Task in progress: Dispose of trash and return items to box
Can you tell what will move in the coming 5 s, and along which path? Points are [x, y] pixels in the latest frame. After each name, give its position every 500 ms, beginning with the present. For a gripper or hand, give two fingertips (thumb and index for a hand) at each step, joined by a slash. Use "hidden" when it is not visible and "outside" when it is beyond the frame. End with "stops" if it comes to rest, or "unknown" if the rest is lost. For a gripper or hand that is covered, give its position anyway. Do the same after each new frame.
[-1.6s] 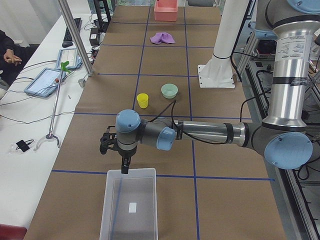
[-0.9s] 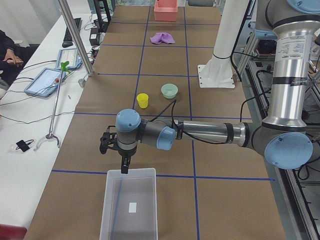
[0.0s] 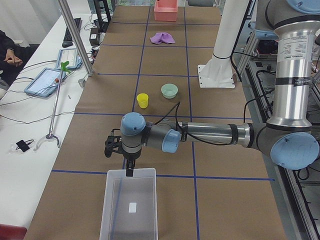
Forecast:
hand on the left: [14, 56]/[14, 62] [14, 55]/[14, 61] [13, 53]/[14, 59] [13, 52]/[15, 57] [14, 52]/[16, 58] [15, 53]/[18, 58] [16, 53]/[19, 59] stops
robot's left gripper: [130, 174]/[132, 156] [129, 173]/[132, 156] [128, 173]/[133, 156] [129, 169]/[133, 151] [128, 152]/[128, 135] [137, 123]/[135, 109] [145, 110]/[142, 99] [144, 105]/[141, 95] [145, 107]/[142, 98] [146, 107]/[144, 102] [146, 101]/[146, 101]
robot's right gripper: [159, 2]/outside [159, 2]/outside [159, 2]/outside [158, 2]/outside [158, 3]/outside [158, 4]/[159, 1] [159, 5]/[159, 1] [158, 6]/[158, 2] [158, 7]/[158, 4] [159, 9]/[158, 5] [159, 10]/[158, 7]

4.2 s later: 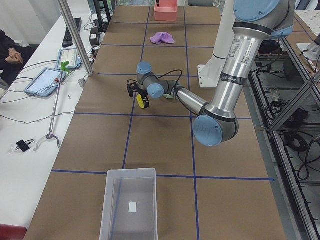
yellow cup: [142, 101] [144, 97] [146, 94] [140, 95] [132, 98] [124, 103] [119, 124] [114, 145] [113, 163] [120, 175] [126, 180]
purple cloth: [162, 38] [162, 38] [162, 38] [162, 38] [162, 38] [163, 38] [163, 38] [163, 37] [163, 34] [163, 27] [162, 18]
robot's left gripper: [146, 108]/[143, 99] [146, 106]/[145, 102] [148, 97]/[148, 97] [143, 91]/[143, 91] [133, 93]/[133, 93] [125, 105]/[125, 105] [118, 123]/[118, 123] [111, 148]/[111, 147] [108, 170]/[108, 169] [118, 183]/[118, 182] [127, 191]/[127, 191]
robot's right gripper: [158, 8]/[158, 5] [159, 9]/[158, 6] [158, 12]/[158, 8] [157, 20]/[156, 16] [157, 30]/[155, 25] [161, 37]/[157, 33] [162, 39]/[158, 35] [161, 37]/[160, 35] [162, 31]/[162, 30] [162, 20]/[162, 20] [160, 9]/[160, 9]

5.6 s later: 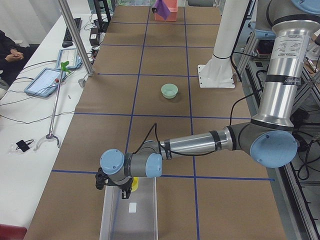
yellow cup: [130, 184] [133, 186] [136, 188] stops
pale green bowl: [170, 91] [170, 91] [170, 91] [170, 91] [170, 91] [170, 91] [170, 91] [170, 91] [170, 91] [170, 91] [170, 84]
purple cloth: [161, 8] [162, 6] [162, 3] [163, 1] [165, 1] [165, 1] [165, 7] stops
robot's left gripper: [132, 189]/[132, 189] [137, 192]/[137, 191] [131, 192]/[133, 177] [119, 161]/[121, 143] [125, 125]/[123, 110] [140, 107]/[136, 94] [151, 99]/[148, 88] [162, 98]/[158, 87] [172, 98]/[169, 89] [173, 97]/[170, 90] [172, 92]/[171, 92]
robot's right gripper: [160, 1]/[160, 0] outside outside outside outside outside outside outside outside outside outside

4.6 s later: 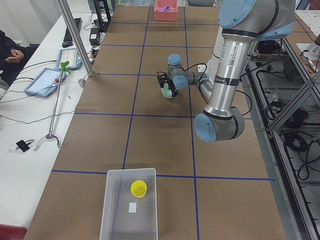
pale green bowl: [170, 91] [170, 82] [164, 79] [147, 84] [131, 90] [126, 132] [123, 175] [122, 187] [121, 200] [121, 213] [129, 224]
robot's left gripper: [173, 97]/[170, 90] [172, 90]/[172, 89] [170, 81]/[170, 81] [153, 84]/[153, 84] [132, 97]/[132, 97] [122, 136]/[122, 135] [124, 183]/[124, 182] [125, 206]/[125, 205] [128, 220]/[128, 220] [132, 227]/[131, 224] [136, 237]/[126, 218]
robot's right gripper: outside outside outside outside [163, 4]/outside stops

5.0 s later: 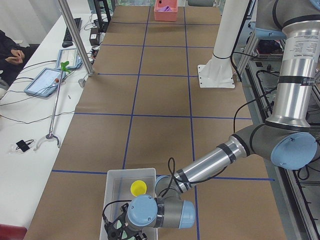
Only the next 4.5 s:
hand on the left: [18, 58]/[22, 61] [17, 56]/[22, 59] [17, 56]/[22, 59] [18, 57]/[23, 60] [18, 59]/[23, 62] [18, 61]/[23, 65] [16, 59]/[22, 64] [13, 49]/[18, 53] [10, 44]/[15, 47] [8, 45]/[13, 48]
hand on the right: [19, 52]/[23, 58] [19, 52]/[23, 58] [21, 52]/[24, 58] [22, 52]/[26, 58] [22, 55]/[25, 61] [21, 58]/[24, 64] [19, 57]/[22, 63] [15, 51]/[18, 55] [15, 48]/[20, 52] [21, 49]/[26, 53]
robot's left gripper: [136, 237]/[126, 217] [118, 216]/[113, 194] [115, 193]/[114, 172] [119, 170]/[120, 153] [123, 156]/[127, 140] [125, 167]/[130, 150] [129, 172]/[134, 155] stops

